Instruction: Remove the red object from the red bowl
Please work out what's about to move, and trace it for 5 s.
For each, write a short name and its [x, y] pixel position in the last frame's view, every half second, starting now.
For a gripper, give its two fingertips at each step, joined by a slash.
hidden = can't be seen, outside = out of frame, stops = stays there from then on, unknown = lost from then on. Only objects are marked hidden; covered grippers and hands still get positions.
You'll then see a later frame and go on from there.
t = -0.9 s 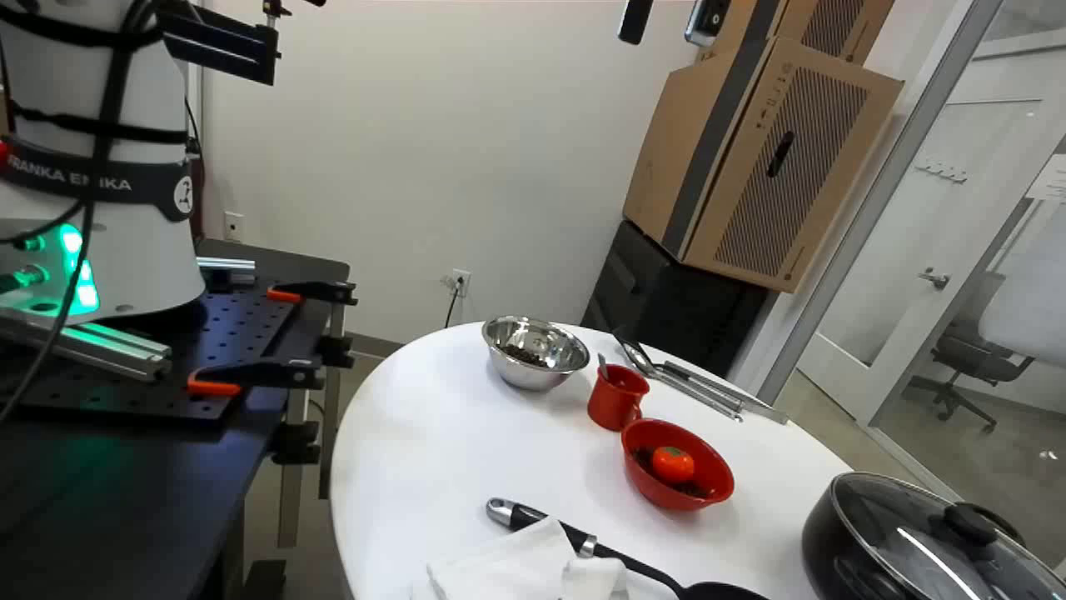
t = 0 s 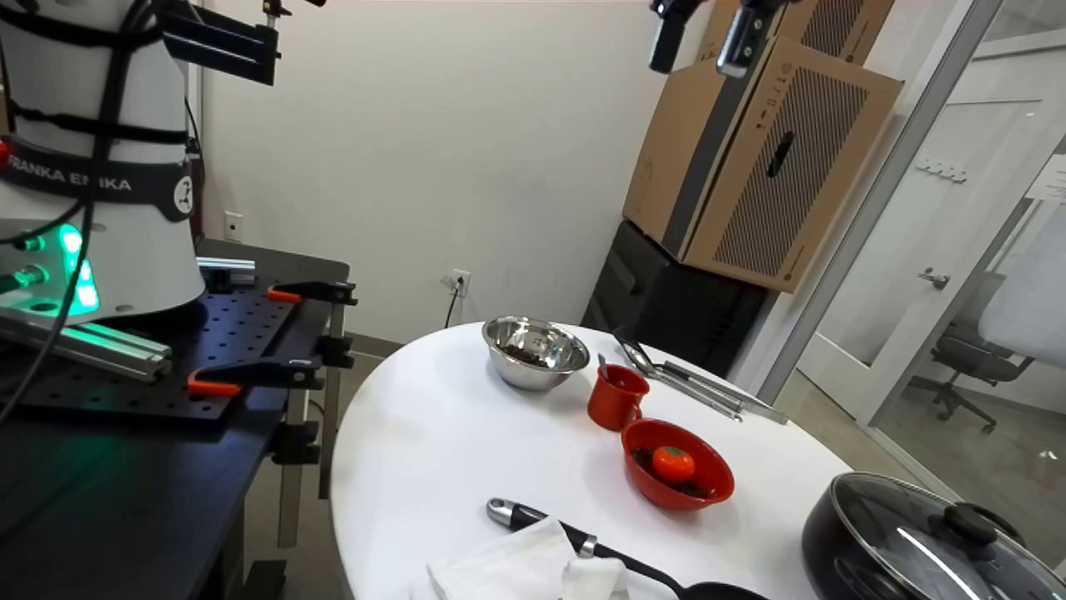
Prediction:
gripper: [729, 76]/[662, 75] [803, 256]/[739, 233] [800, 317]/[747, 289] [791, 323]/[739, 294] [744, 346]/[699, 319] [703, 399]/[666, 371] [692, 413]/[657, 385] [686, 422]/[654, 392] [694, 437]/[663, 405] [699, 456]/[669, 422] [697, 470]/[667, 436]

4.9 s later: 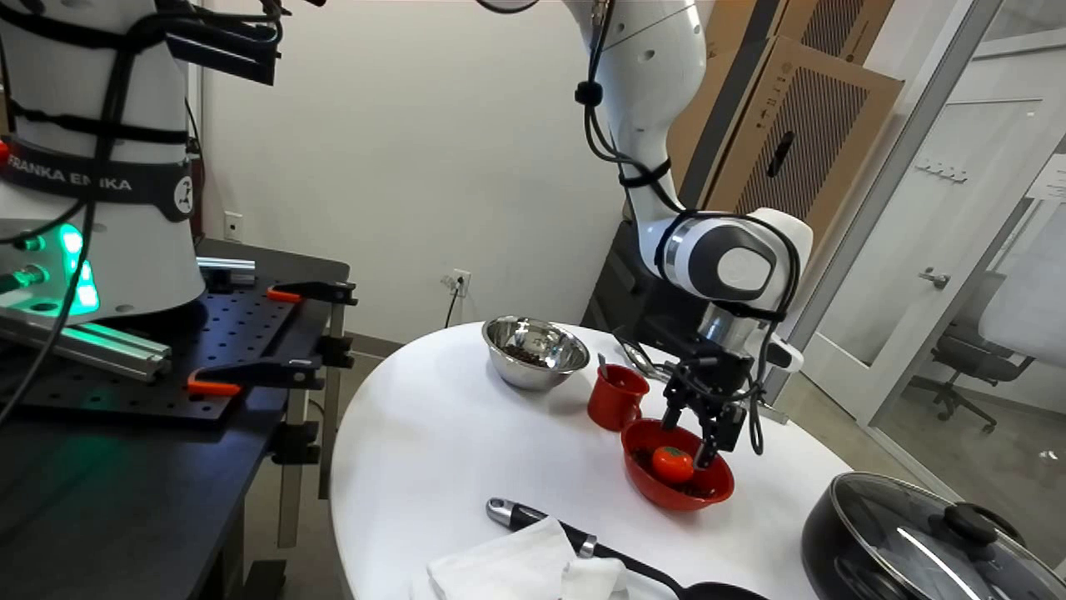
red toy tomato: [673, 465] [673, 465] [673, 467] [674, 469] [679, 453] [677, 406] [622, 387] [588, 393] [548, 414] [528, 427] [518, 435]
gripper: [697, 468]/[667, 433] [692, 476]/[663, 441] [688, 483]/[661, 449] [683, 483]/[664, 458] [693, 471]/[672, 447] [697, 417]/[666, 396] [640, 397]/[604, 377] [613, 401]/[572, 385] [572, 421]/[533, 405] [543, 437]/[507, 421] [540, 438]/[501, 420]

